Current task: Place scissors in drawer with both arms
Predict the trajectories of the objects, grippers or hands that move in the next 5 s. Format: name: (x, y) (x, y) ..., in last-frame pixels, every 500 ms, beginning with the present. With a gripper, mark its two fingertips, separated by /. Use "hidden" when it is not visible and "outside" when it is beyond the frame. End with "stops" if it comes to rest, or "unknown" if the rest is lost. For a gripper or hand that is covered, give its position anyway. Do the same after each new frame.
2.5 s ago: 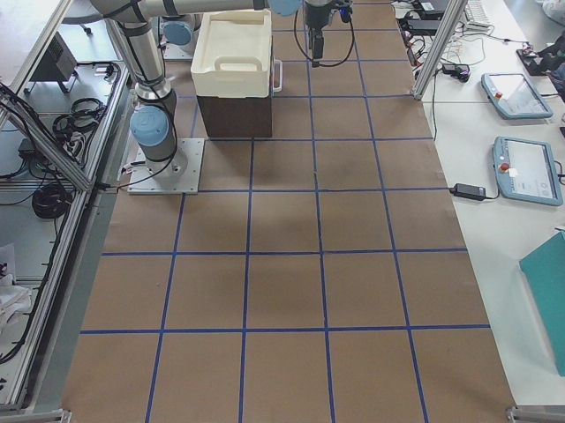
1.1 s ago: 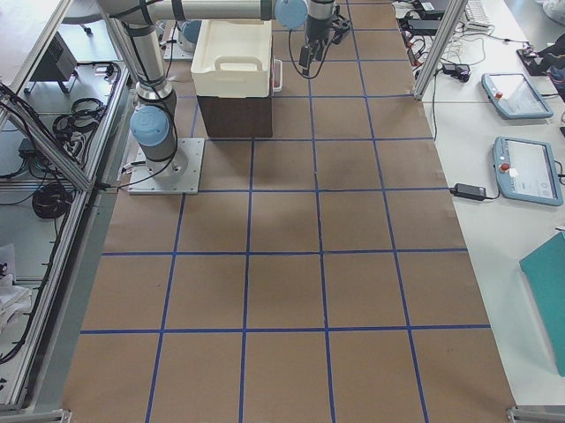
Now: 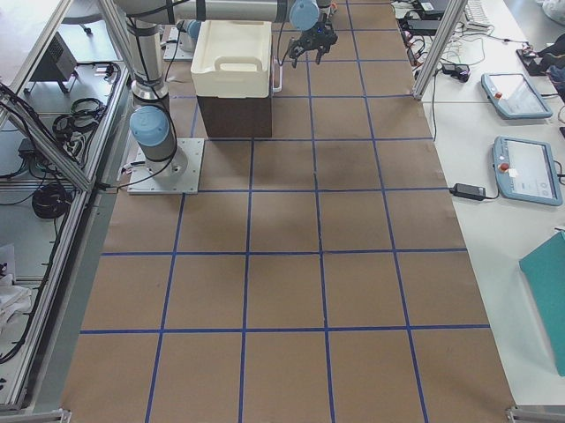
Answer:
wooden drawer with white handle: (252, 78) (252, 78) (252, 78) (252, 78) (252, 78) (252, 78) (252, 78) (253, 78) (255, 78) (261, 79) (266, 79)
robot's left gripper: outside (336, 1)/outside (338, 4)/(322, 5) (339, 8)/(323, 8) (339, 11)/(324, 11) (338, 12)/(325, 13) (335, 13)/(329, 13) (336, 10)/(330, 10) outside outside outside
robot's right gripper: (315, 66)/(293, 67) (309, 72)/(288, 69) (305, 78)/(285, 73) (301, 80)/(281, 74) (298, 82)/(279, 75) (296, 84)/(277, 76) (296, 88)/(277, 79) (295, 90)/(277, 82) (299, 89)/(281, 81) (308, 86)/(288, 81) (314, 84)/(294, 80)

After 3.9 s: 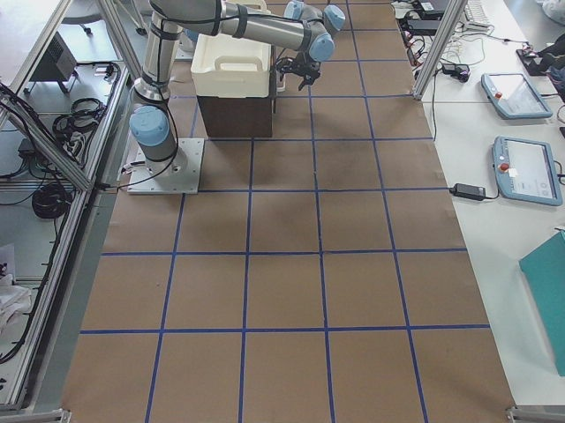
wooden drawer with white handle: (254, 78) (260, 79) (265, 79) (271, 79) (274, 79) (277, 79) (280, 79) (283, 79) (286, 80) (290, 81) (292, 81)
robot's right gripper: (298, 89)/(279, 81) (307, 86)/(288, 81) (313, 84)/(294, 80) (319, 84)/(299, 81) (323, 82)/(303, 81) (325, 82)/(305, 80) (329, 81)/(309, 80) (331, 80)/(311, 79) (335, 81)/(315, 80) (337, 83)/(318, 83) (342, 81)/(322, 82)

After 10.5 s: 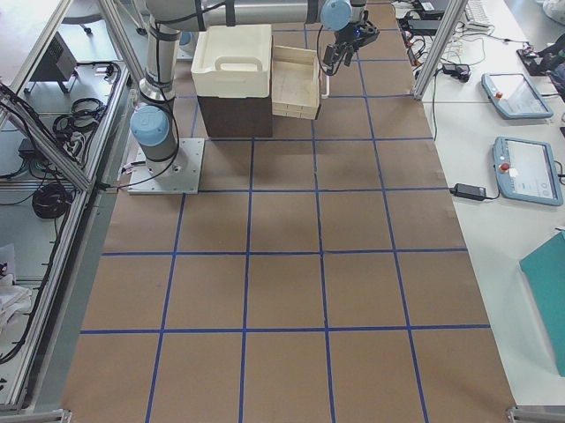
orange-handled scissors: hidden hidden (303, 42) (300, 56) (297, 63) (296, 66) (294, 68) (293, 72) stops
robot's left gripper: (312, 3)/(304, 3) (305, 24)/(297, 24) (311, 45)/(303, 45) (306, 60)/(298, 59) (300, 67)/(293, 66) (298, 70)/(290, 68) (299, 72)/(292, 70) (297, 74)/(290, 72) (300, 74)/(285, 72) (306, 63)/(284, 61) (311, 19)/(288, 19)
robot's right gripper: (346, 66)/(330, 75) (342, 62)/(338, 78) (340, 71)/(340, 88) (334, 68)/(336, 87) (325, 67)/(329, 86) (324, 66)/(328, 85) (320, 63)/(324, 81) (315, 60)/(319, 79) stops

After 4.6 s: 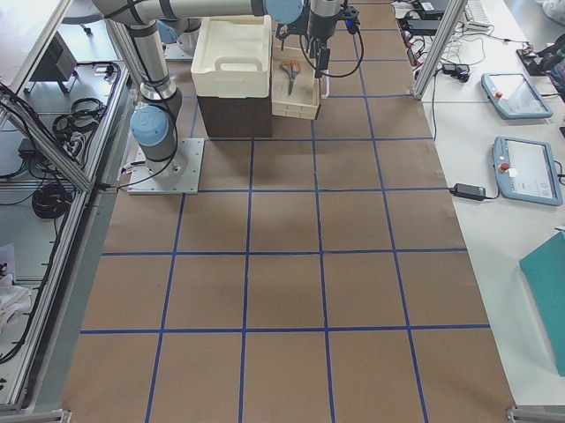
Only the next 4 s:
robot's left gripper: (307, 56)/(284, 53) (313, 4)/(291, 6) outside outside outside stops

